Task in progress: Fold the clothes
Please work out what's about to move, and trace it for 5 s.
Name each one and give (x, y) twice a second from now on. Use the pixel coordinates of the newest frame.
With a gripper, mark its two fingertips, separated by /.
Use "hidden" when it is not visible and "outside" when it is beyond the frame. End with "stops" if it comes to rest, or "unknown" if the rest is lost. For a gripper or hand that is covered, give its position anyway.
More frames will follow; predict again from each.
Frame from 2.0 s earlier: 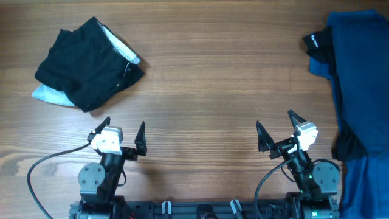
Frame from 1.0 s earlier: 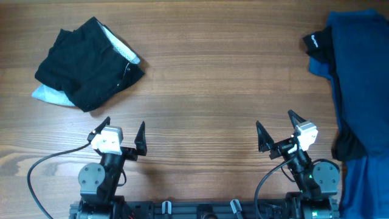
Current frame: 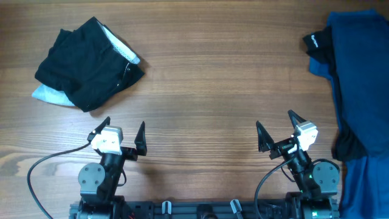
robot's left gripper: (111, 118)/(143, 122) (111, 118)/(143, 122) (110, 118)/(143, 122) (111, 118)/(143, 122) (110, 118)/(143, 122) (111, 118)/(143, 122) (111, 118)/(143, 122) (129, 116)/(158, 129) (119, 98)/(149, 100) (120, 85)/(150, 83) (121, 87)/(151, 85)
robot's right gripper: (258, 122)/(288, 112) (258, 122)/(288, 112) (258, 122)/(288, 112) (258, 122)/(288, 112) (258, 122)/(288, 112) (258, 122)/(288, 112) (258, 122)/(288, 112) (257, 124)/(274, 113) (258, 78)/(280, 82) (329, 38)/(351, 52) (341, 58)/(355, 69)

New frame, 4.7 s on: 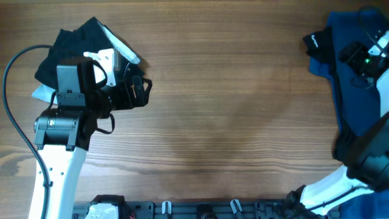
dark blue shorts: (366, 85) (366, 85) (363, 84) (338, 81) (280, 88) (222, 95) (218, 90) (226, 82) (236, 75) (246, 75) (246, 75)
robot's left gripper: (120, 86)/(150, 83) (122, 87)/(152, 85) (123, 87)/(152, 85) (123, 87)/(152, 85) (123, 87)/(152, 85) (123, 87)/(152, 85) (123, 87)/(152, 85) (127, 90)/(155, 86) (128, 87)/(156, 84) (154, 54)/(176, 51) (184, 42)/(196, 43)
robot's right gripper: (342, 51)/(361, 65) (342, 61)/(354, 70) (346, 70)/(347, 70) (327, 36)/(327, 36) (210, 67)/(228, 61) (268, 94)/(286, 103) (278, 67)/(279, 67) (273, 91)/(287, 100) (304, 84)/(308, 86) (283, 78)/(294, 85) (270, 82)/(281, 89)

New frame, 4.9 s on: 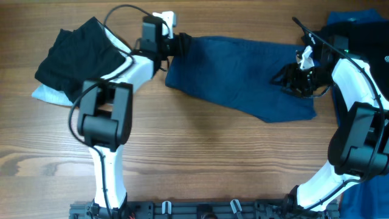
dark blue shorts: (246, 75) (246, 75) (246, 75) (246, 75) (245, 76) (239, 78) (233, 80) (233, 80) (233, 80) (231, 82) (228, 87)
robot's left gripper: (180, 38)/(193, 39) (187, 45)/(187, 45) (179, 36)/(191, 36) (184, 41)/(188, 41) (181, 39)/(181, 39) (171, 53)/(171, 53) (169, 53)/(169, 53) (169, 55)/(169, 55) (169, 57)/(169, 57) (168, 59)/(169, 59) (159, 67)/(159, 67)
robot's right gripper: (270, 82)/(281, 89) (271, 83)/(280, 89) (271, 83)/(280, 90) (271, 83)/(280, 90) (275, 75)/(284, 80) (307, 55)/(316, 63) (294, 44)/(306, 51) (289, 43)/(297, 57) (284, 47)/(290, 57) (290, 52)/(290, 52) (312, 51)/(312, 51)

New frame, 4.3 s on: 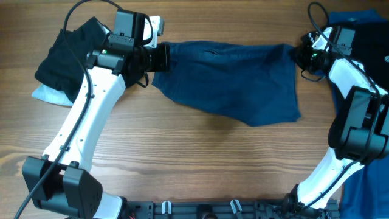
dark blue shorts: (233, 80) (229, 85) (226, 90) (223, 94) (223, 94) (224, 85) (225, 81) stops
robot's left gripper: (169, 58)/(169, 58) (166, 61)/(166, 61) (151, 99)/(152, 99) (144, 104)/(157, 103) (170, 83)/(170, 83) (178, 73)/(178, 73) (177, 34)/(183, 33) (138, 50)/(158, 50) (122, 69)/(143, 69) (108, 72)/(130, 71) (103, 73)/(126, 70)
robot's right gripper: (289, 52)/(290, 53) (291, 55)/(291, 55) (317, 81)/(317, 82) (316, 86)/(321, 88) (263, 77)/(263, 77) (258, 73)/(258, 73) (271, 35)/(272, 37) (297, 84)/(307, 91) (293, 96)/(299, 101) (292, 106)/(292, 106) (289, 101)/(297, 107)

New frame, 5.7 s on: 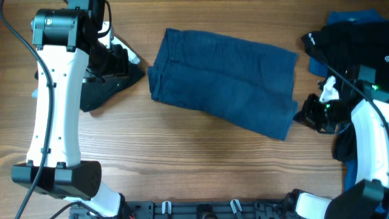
dark blue shorts: (224, 80) (224, 80) (224, 80) (224, 81) (223, 86) (218, 92) (217, 92) (216, 92) (216, 91) (213, 85) (212, 81)
robot's left gripper: (102, 76)/(127, 74) (129, 65)/(149, 62) (155, 88)/(166, 87) (156, 96)/(158, 96) (152, 122)/(152, 122) (147, 135)/(147, 135) (141, 127)/(150, 127) (168, 65)/(168, 65) (176, 65)/(176, 65) (175, 19)/(176, 19) (159, 18)/(170, 15)
robot's right gripper: (295, 119)/(295, 119) (292, 111)/(303, 118) (293, 107)/(305, 114) (294, 104)/(306, 112) (287, 110)/(300, 118) (283, 107)/(291, 113) (284, 116)/(294, 123) (284, 80)/(284, 80) (253, 75)/(254, 75) (248, 46)/(248, 47) (275, 80)/(275, 80)

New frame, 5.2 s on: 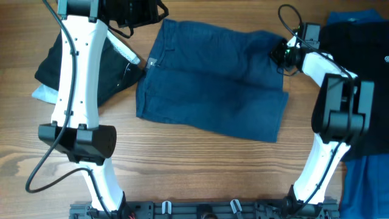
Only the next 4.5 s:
dark blue shorts: (212, 79) (213, 77) (213, 77) (213, 77) (213, 78) (211, 82) (209, 87) (209, 87) (212, 92) (207, 110)
robot's left gripper: (156, 16)/(168, 13) (140, 46)/(157, 43) (120, 48)/(144, 45) (130, 106)/(151, 104) (144, 115)/(144, 115) (140, 133)/(140, 133) (137, 136)/(137, 136) (139, 130)/(139, 130) stops
robot's right gripper: (269, 56)/(269, 56) (279, 38)/(281, 41) (278, 83)/(289, 89) (281, 88)/(295, 95) (281, 82)/(294, 89) (271, 126)/(284, 134) (275, 142)/(275, 142) (294, 109)/(294, 109) (307, 92)/(307, 92) (325, 82)/(325, 82)

